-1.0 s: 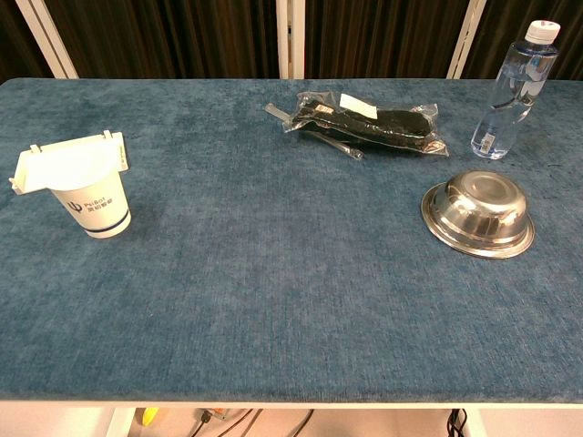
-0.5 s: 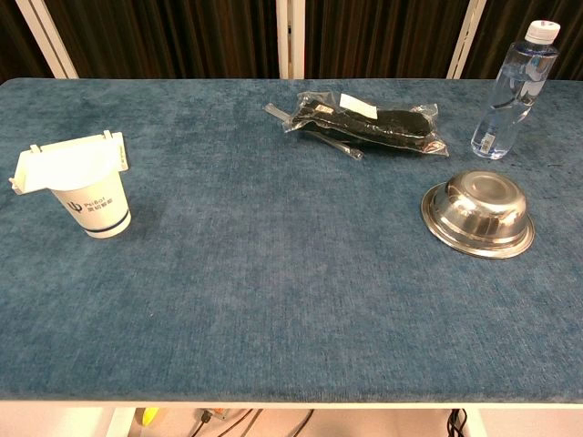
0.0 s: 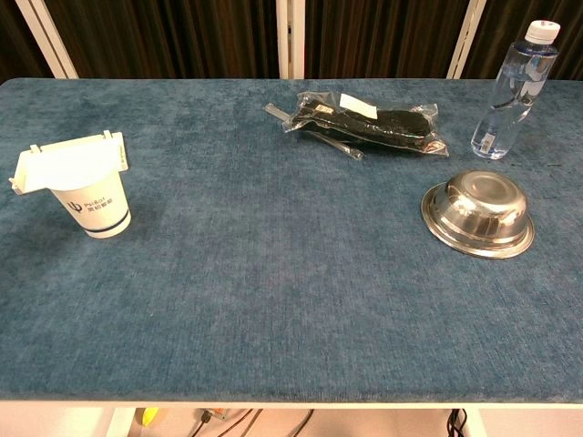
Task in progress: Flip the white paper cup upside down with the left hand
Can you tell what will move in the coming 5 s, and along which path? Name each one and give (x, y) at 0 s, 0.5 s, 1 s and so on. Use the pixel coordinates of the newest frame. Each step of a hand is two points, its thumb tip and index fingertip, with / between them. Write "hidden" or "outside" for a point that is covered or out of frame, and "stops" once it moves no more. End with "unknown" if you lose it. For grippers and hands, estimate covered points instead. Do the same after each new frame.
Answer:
white paper cup: (91, 191) (91, 191) (91, 191) (89, 194) (119, 175) (169, 159) (169, 190) (164, 190) (173, 174) (185, 163) (193, 154)
left robot hand: outside (41, 222)/(128, 122) (64, 230)/(148, 152) (68, 218)/(117, 177) (108, 201)/(143, 156) (169, 187)/(179, 135) (170, 218)/(179, 170) (162, 219)/(174, 154) (152, 210)/(193, 125) (178, 193)/(243, 127) (179, 195)/(234, 147)

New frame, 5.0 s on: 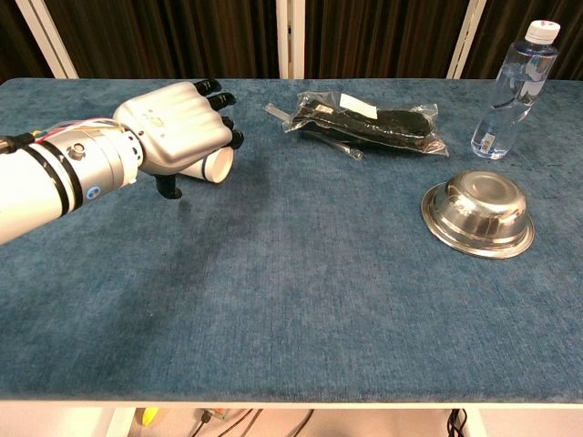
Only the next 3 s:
white paper cup: (193, 154) (186, 158) (221, 147) (178, 159) (146, 182) (149, 190) (138, 195)
left robot hand: (179, 195)/(234, 147) (189, 182)/(223, 152) (234, 171)/(261, 129) (183, 162)/(195, 119) (147, 182)/(152, 137) (146, 196)/(155, 137) (102, 162)/(107, 58)

